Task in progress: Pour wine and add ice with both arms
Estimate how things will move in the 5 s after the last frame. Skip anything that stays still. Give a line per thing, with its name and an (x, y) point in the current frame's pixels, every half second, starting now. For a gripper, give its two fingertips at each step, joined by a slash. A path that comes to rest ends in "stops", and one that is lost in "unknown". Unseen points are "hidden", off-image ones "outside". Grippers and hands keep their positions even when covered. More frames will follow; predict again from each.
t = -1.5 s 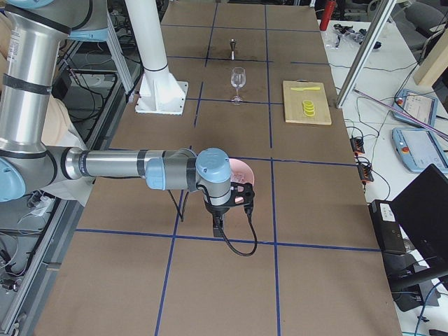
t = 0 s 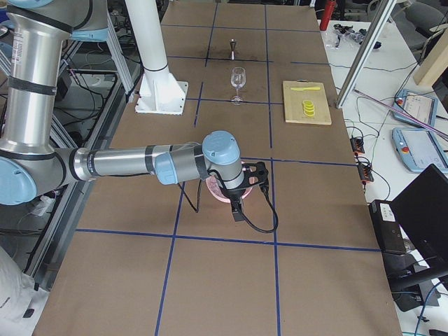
robot's left gripper: outside outside outside (262, 0)/(254, 6) (258, 19)/(251, 26) (245, 34)/(240, 41) (238, 40)/(235, 47) (236, 43)/(232, 50) (235, 47)/(231, 54) (234, 51)/(232, 56) (233, 53)/(232, 57)
robot's right gripper: (237, 194)/(240, 218) (240, 187)/(246, 211) (237, 191)/(244, 214) (233, 194)/(240, 217) (230, 196)/(236, 219) stops

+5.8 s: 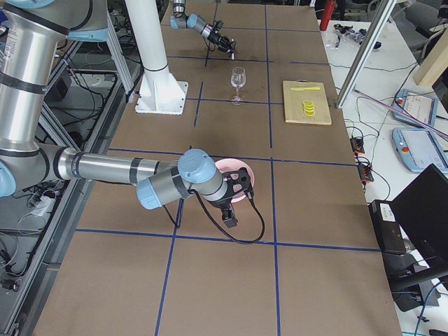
steel jigger: (232, 49) (232, 49) (233, 48) (233, 45) (233, 44) (235, 49) (237, 53) (238, 56) stops
robot's left gripper: (233, 53)/(232, 56) (233, 53)/(232, 56) (233, 53)/(232, 55) (234, 51)/(233, 52) (234, 48)/(233, 49) (237, 49)/(235, 52) (240, 56)/(238, 58) (239, 63)/(238, 66) (240, 66)/(238, 70) (243, 62)/(241, 66) (244, 60)/(243, 63)

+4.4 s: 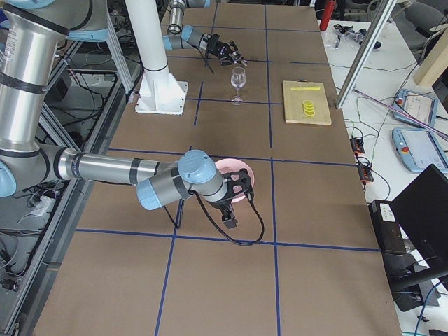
steel jigger: (240, 59) (241, 58) (242, 57) (243, 55) (244, 54) (245, 53) (245, 51) (246, 48) (248, 43) (247, 41) (245, 37)
robot's left gripper: (242, 63)/(240, 67) (244, 60)/(242, 63) (245, 60)/(244, 63) (246, 58)/(244, 62) (246, 57)/(245, 61) (247, 55)/(246, 58) (247, 53)/(247, 56) (248, 51)/(247, 54) (250, 45)/(249, 49) (250, 43)/(249, 47) (247, 39)/(247, 42)
robot's right gripper: (229, 198)/(235, 222) (229, 199)/(234, 223) (228, 201)/(233, 225) (228, 202)/(232, 226) (227, 202)/(232, 227) (227, 204)/(231, 228) stops

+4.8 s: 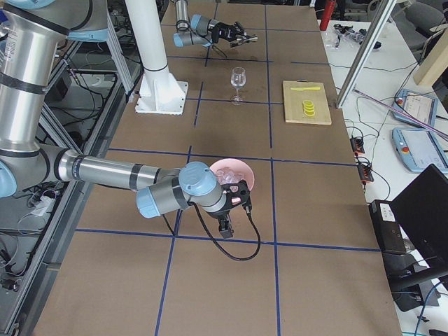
steel jigger: (247, 39) (243, 35) (239, 30) (236, 32) (235, 39) (234, 45) stops
robot's left gripper: (249, 42)/(248, 45) (245, 34)/(244, 37) (240, 31)/(238, 34) (236, 38)/(234, 40) (235, 45)/(233, 46) (235, 51)/(233, 52) (235, 54)/(233, 55) (235, 55)/(233, 56) (236, 55)/(233, 56) (238, 50)/(231, 55) (240, 44)/(234, 49)

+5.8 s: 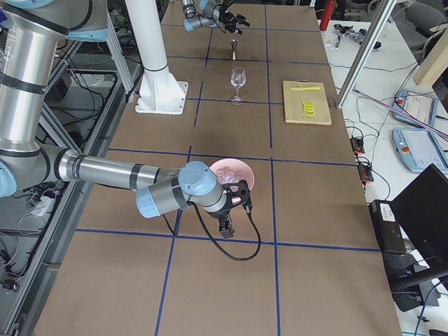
robot's left gripper: (248, 30)/(241, 37) (267, 15)/(259, 24) outside/(271, 4) outside outside outside outside stops
robot's right gripper: (227, 207)/(231, 231) (227, 208)/(231, 232) (227, 208)/(231, 232) (226, 208)/(230, 233) (224, 209)/(228, 233) (226, 204)/(231, 229) (232, 182)/(235, 205) (232, 167)/(232, 187) (230, 165)/(230, 184) (227, 172)/(227, 187) (227, 175)/(227, 188)

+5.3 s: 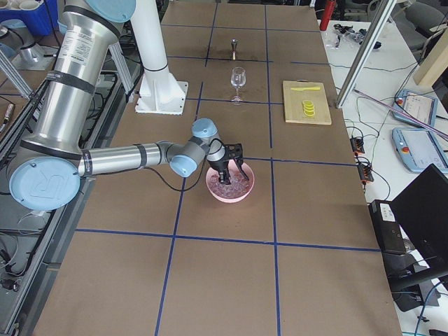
clear ice cube: (227, 183) (228, 178) (238, 144) (249, 108) (253, 81) (247, 68) (243, 69) (238, 70) (237, 72) (237, 76) (238, 80)
robot's right gripper: (228, 178)/(228, 185) (230, 176)/(230, 180) (238, 152)/(238, 156) (254, 111)/(254, 114) (251, 77)/(251, 80) (247, 68)/(247, 70) (241, 67)/(241, 69) (236, 69)/(236, 71) (234, 68)/(234, 73) (233, 64)/(233, 73) (250, 79)/(253, 90)

